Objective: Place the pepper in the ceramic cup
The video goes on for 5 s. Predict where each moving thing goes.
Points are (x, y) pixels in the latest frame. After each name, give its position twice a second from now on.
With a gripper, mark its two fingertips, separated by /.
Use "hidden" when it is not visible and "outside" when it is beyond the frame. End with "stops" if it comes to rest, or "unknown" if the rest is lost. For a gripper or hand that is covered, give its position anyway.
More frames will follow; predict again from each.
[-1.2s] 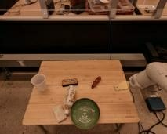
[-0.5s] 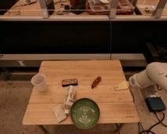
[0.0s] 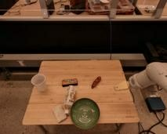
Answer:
dark red pepper: (96, 82) (96, 82) (96, 82) (96, 82) (96, 82) (96, 82) (96, 82) (96, 82) (93, 80) (86, 75) (63, 66)
robot's right gripper: (131, 88)/(116, 90) (131, 88)/(116, 90) (132, 88)/(116, 89) (125, 76)/(108, 77) (114, 74)/(97, 74) (108, 78)/(93, 77) (105, 79)/(90, 78) (103, 82)/(89, 80) (98, 82)/(91, 81) (86, 75)/(85, 75) (62, 65)/(61, 65)

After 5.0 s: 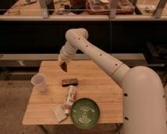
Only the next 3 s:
dark red pepper: (63, 66) (54, 66) (46, 67) (39, 69) (38, 72) (39, 75) (39, 77)
robot's right gripper: (62, 65)/(61, 65) (59, 65)/(58, 65) (49, 66)/(48, 67) (35, 69)/(34, 69) (37, 72)/(34, 74) (42, 72)/(31, 81) (42, 71)/(29, 83)

